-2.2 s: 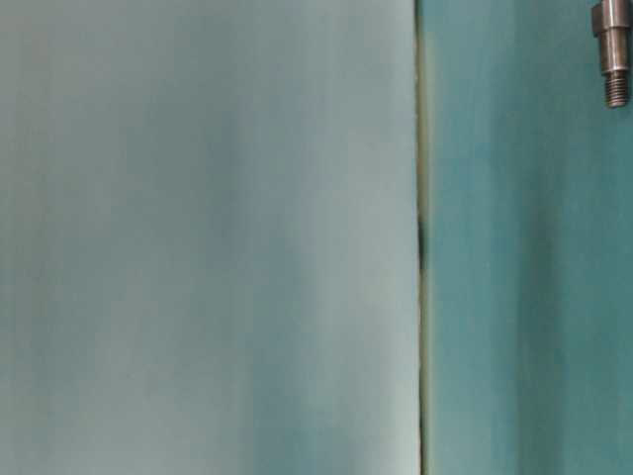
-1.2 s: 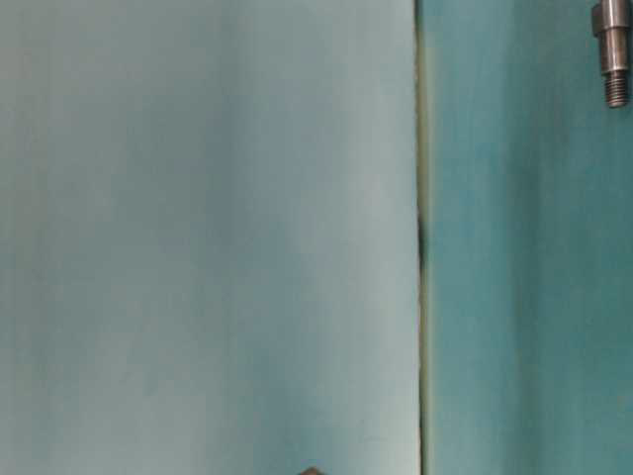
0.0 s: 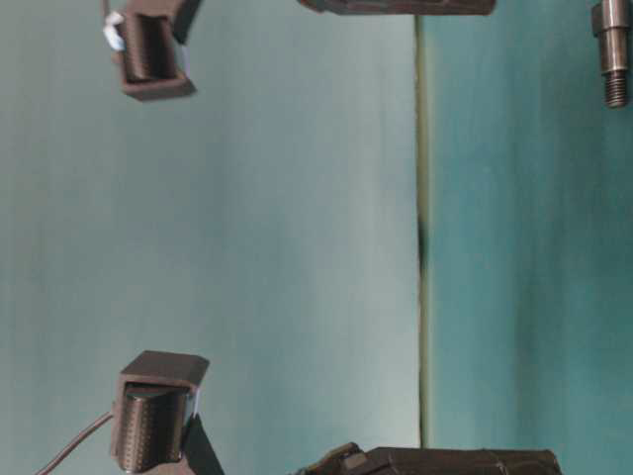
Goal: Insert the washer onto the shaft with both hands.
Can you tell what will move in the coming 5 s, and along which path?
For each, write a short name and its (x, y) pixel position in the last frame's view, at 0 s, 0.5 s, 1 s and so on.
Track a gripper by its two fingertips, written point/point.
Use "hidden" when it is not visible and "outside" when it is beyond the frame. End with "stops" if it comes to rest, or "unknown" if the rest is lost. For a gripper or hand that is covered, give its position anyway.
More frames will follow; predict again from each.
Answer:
left gripper: (552, 459)/(560, 472) (566, 469)/(574, 473) (561, 465)/(574, 473) (570, 461)/(599, 473) (595, 452)/(617, 473) (623, 443)/(631, 473) (631, 445)/(631, 473) (631, 444)/(631, 473) (631, 444)/(631, 473) (631, 444)/(631, 473) (631, 443)/(631, 466)
right gripper: (493, 4)/(497, 0) (518, 27)/(523, 17) (519, 37)/(551, 14) (520, 37)/(579, 3) (541, 37)/(606, 0) (566, 38)/(631, 0) (574, 40)/(631, 1) (584, 39)/(631, 0) (586, 39)/(631, 0) (588, 39)/(631, 0) (606, 34)/(631, 3)

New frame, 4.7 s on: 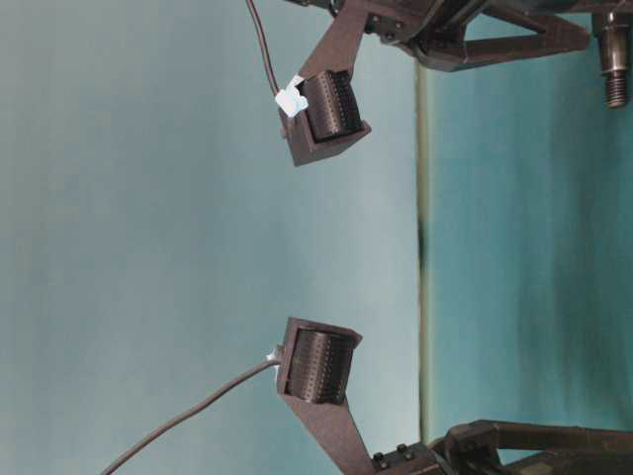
threaded steel shaft: (613, 47) (613, 47) (613, 47) (613, 47) (587, 52) (578, 56) (570, 55) (558, 51) (547, 48) (572, 63) (583, 71)
metal ring washer: hidden hidden hidden hidden (625, 440) (616, 422) (584, 398) (538, 374) (494, 349) (509, 327) (509, 288)
left gripper: (631, 444)/(631, 473) (631, 442)/(631, 461) (631, 444)/(631, 462) (631, 448)/(631, 465) (631, 433)/(631, 448) (624, 411)/(631, 425) (590, 387)/(601, 399) (543, 363)/(554, 372) (497, 339)/(509, 345) (512, 317)/(524, 322) (512, 277)/(524, 281)
right gripper: (589, 39)/(631, 0) (618, 30)/(631, 6) (629, 26)/(631, 14) (629, 26)/(631, 14) (604, 25)/(613, 16) (598, 28)/(607, 20) (593, 27)/(603, 19) (587, 22)/(596, 16) (581, 18)/(591, 12) (605, 32)/(616, 27) (617, 41)/(627, 36)

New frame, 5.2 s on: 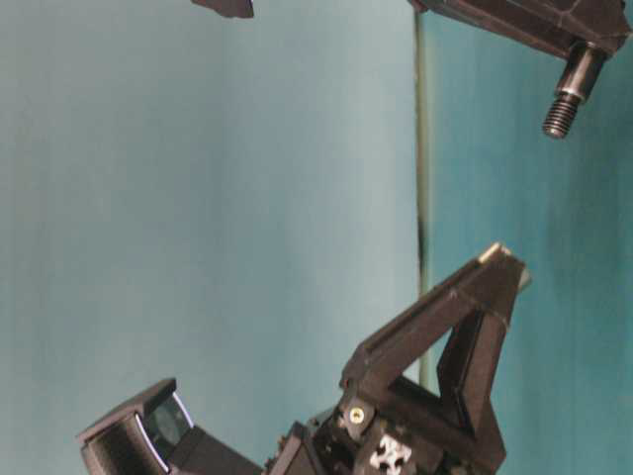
threaded steel shaft: (583, 72) (575, 81) (572, 95) (559, 116) (556, 124) (557, 131) (557, 134) (559, 136) stops
metal ring washer: (503, 267) (510, 235) (507, 213) (511, 195) (521, 180) (538, 162) (557, 136) (562, 131) stops
left gripper: (506, 255)/(517, 259) (513, 223)/(524, 226) (509, 199)/(520, 201) (512, 182)/(523, 182) (523, 167)/(534, 166) (541, 148)/(552, 147) (558, 123)/(570, 121) (561, 117)/(580, 115) (560, 118)/(589, 115) (555, 134)/(585, 129) (527, 221)/(555, 222)
right gripper: (616, 43)/(627, 38) (611, 52)/(623, 47) (608, 67)/(621, 63) (594, 90)/(607, 86) (590, 100)/(604, 97) (591, 108)/(605, 105) stops

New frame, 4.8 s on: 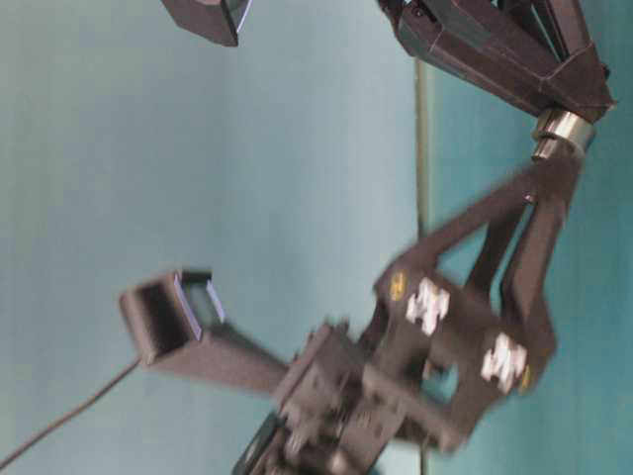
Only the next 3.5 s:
left gripper: (549, 156)/(571, 150) (495, 312)/(533, 325) (465, 371)/(499, 392) (451, 392)/(479, 417) (452, 393)/(480, 418) (455, 395)/(484, 421) (458, 399)/(488, 425) (458, 399)/(488, 425)

